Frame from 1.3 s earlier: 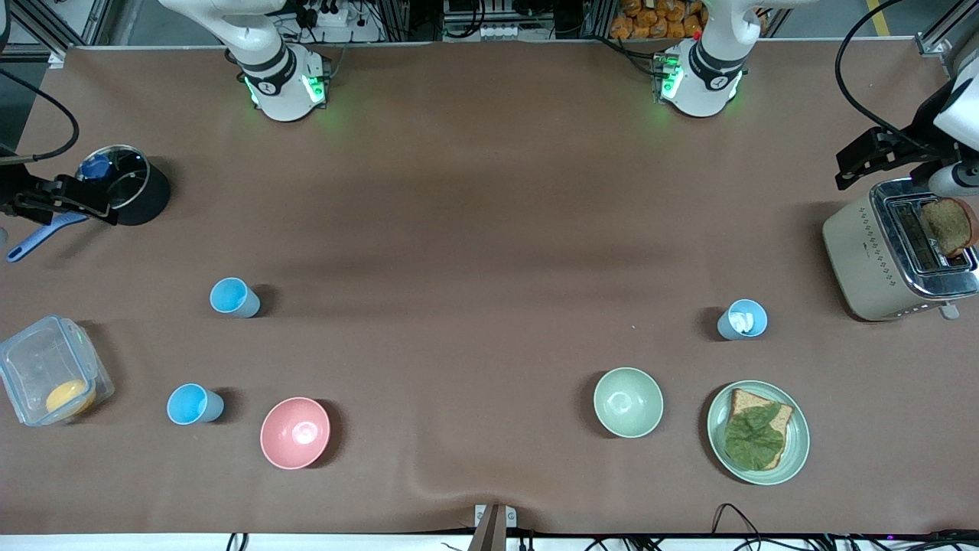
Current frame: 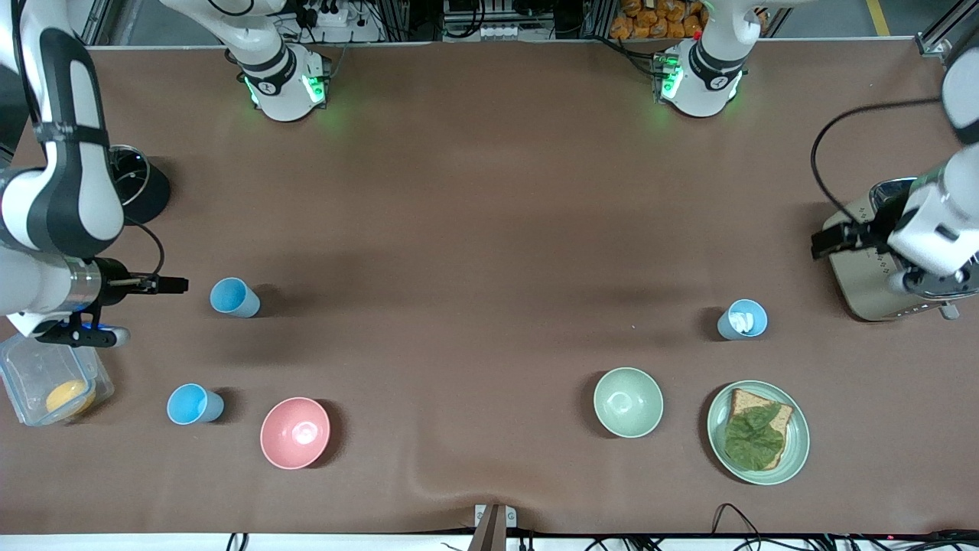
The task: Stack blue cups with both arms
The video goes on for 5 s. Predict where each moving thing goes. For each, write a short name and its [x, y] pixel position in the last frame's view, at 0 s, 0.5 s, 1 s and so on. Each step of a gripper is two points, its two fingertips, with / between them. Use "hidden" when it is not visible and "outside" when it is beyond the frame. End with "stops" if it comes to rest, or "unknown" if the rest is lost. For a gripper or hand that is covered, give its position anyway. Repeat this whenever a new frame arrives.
blue cup: [236, 298] [236, 298] [236, 298] [236, 298] [237, 300] [239, 301] [247, 304] [253, 288] [285, 264] [338, 244] [386, 231]
pale blue cup with white contents: [742, 320] [742, 320] [742, 320] [742, 320] [732, 321] [722, 322] [682, 313] [574, 272] [506, 253] [486, 252] [485, 253]
robot's left gripper: [814, 256]/[873, 251] [782, 311]/[830, 307] [773, 317]/[818, 316] [752, 320]/[795, 320] [744, 322]/[784, 323] [750, 325]/[760, 325] [705, 320]/[706, 320] [586, 274]/[588, 274] [510, 244]/[511, 243] [491, 250]/[501, 247] [491, 260]/[530, 246]
robot's right gripper: [138, 282]/[184, 285] [148, 278]/[192, 285] [161, 294]/[202, 301] [179, 291]/[218, 298] [190, 286]/[228, 293] [211, 294]/[226, 297] [237, 306]/[239, 306] [238, 296]/[241, 296] [267, 269]/[269, 269] [327, 251]/[330, 251] [364, 239]/[367, 239]

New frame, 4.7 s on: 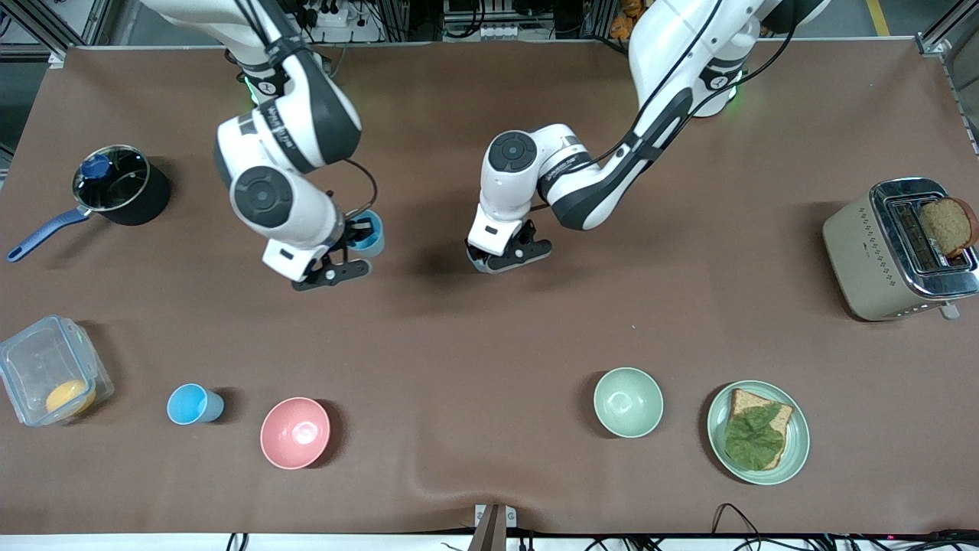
blue cup: [364, 234] [406, 228] [447, 234] [476, 237] [483, 240] stops
robot's left gripper: [483, 258]/[507, 251] [503, 254]/[545, 237] [579, 261]/[627, 243] [692, 283]/[745, 267] [764, 266]/[822, 255] [835, 243]/[894, 232] [825, 233]/[884, 223] [811, 217]/[871, 209] [804, 210]/[865, 203] [806, 195]/[869, 189] [806, 195]/[869, 189]
robot's right gripper: [349, 242]/[351, 241] [384, 236]/[386, 236] [439, 233]/[441, 233] [463, 237]/[465, 238] [465, 239]/[468, 239] [470, 238]/[473, 238] [455, 237]/[486, 242] [379, 246]/[425, 249] [226, 267]/[278, 268] [87, 220]/[147, 218] [66, 204]/[126, 202]

